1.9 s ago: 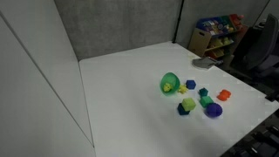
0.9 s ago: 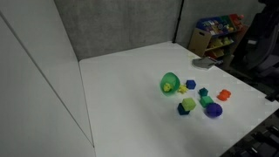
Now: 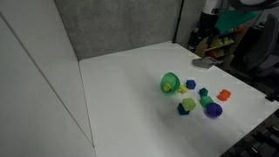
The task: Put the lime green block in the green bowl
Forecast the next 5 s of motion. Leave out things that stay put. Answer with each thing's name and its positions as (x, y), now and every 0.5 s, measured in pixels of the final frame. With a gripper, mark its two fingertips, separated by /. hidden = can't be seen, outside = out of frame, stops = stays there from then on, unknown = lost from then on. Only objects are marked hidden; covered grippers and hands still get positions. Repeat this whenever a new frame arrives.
translucent green bowl: (170, 84) (170, 84) (170, 84) (170, 84) (171, 84) (173, 83) (174, 84) (176, 84) (172, 84) (167, 84) (169, 85)
gripper: (209, 45)/(194, 52) (195, 55)/(182, 62) (189, 65)/(177, 71) (185, 72)/(174, 78) (185, 74)/(174, 80) (186, 74)/(178, 79) (184, 76)/(183, 77) (184, 76)/(184, 76) (182, 76)/(181, 76) (178, 78)/(177, 78) (178, 79)/(177, 79)

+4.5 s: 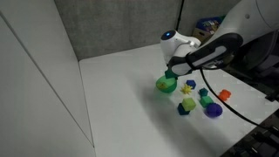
translucent green bowl: (167, 84) (169, 85) (171, 85) stops
small yellow knobbly toy: (162, 86) (165, 87) (168, 88) (170, 88) stops
gripper: (177, 78)/(177, 78) (178, 79)/(177, 79) (181, 78)/(173, 78) (187, 74)/(173, 76) (194, 78)/(180, 82) (196, 85)/(182, 89) (193, 89)/(180, 93) (191, 96)/(178, 100) (192, 96)/(179, 101) (196, 100)/(182, 105) (194, 101)/(182, 105)

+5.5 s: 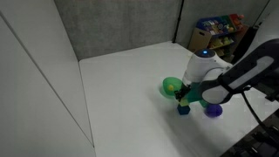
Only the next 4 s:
lime green block: (184, 100) (183, 88) (180, 77) (177, 87) stops
gripper: (187, 99)/(179, 100) (184, 88)/(177, 89) (184, 77)/(176, 77) (185, 70)/(172, 71) (188, 63)/(174, 64) (202, 61)/(187, 62) (224, 60)/(207, 61) (254, 52)/(235, 54) (277, 45)/(257, 48)

